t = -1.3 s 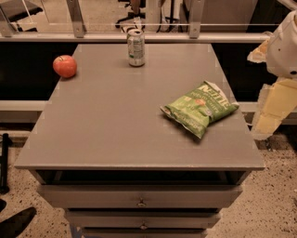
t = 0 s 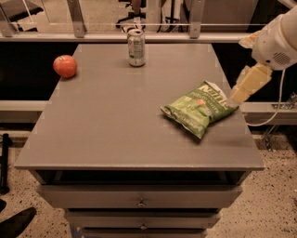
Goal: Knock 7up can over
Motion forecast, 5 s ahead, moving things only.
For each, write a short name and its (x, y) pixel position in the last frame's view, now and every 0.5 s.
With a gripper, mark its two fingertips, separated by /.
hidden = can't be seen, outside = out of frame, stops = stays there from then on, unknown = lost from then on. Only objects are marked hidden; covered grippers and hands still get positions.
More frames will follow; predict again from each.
robot gripper: (231, 103)/(239, 43) (211, 86)/(225, 34) (203, 79)/(219, 31) (179, 77)/(200, 40) (153, 71)/(175, 43) (138, 69)/(161, 41) (126, 65)/(151, 39) (123, 56)/(137, 41) (123, 52)/(131, 44) (125, 50)/(132, 41) (133, 51)/(138, 39)

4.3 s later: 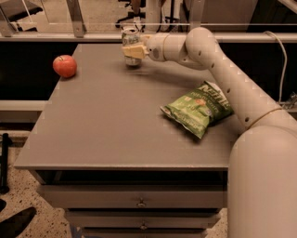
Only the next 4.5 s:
silver 7up can: (132, 46) (138, 45) (145, 56) (149, 72) (147, 87) (144, 89) (140, 91) (138, 91) stops
robot gripper: (123, 50)/(130, 41) (131, 51)/(136, 39) (142, 65)/(140, 50) (151, 84)/(141, 67) (153, 99)/(137, 83) (152, 102)/(131, 81) (152, 104)/(124, 79) (166, 106)/(116, 69) (169, 103)/(124, 64) (172, 100)/(132, 59)

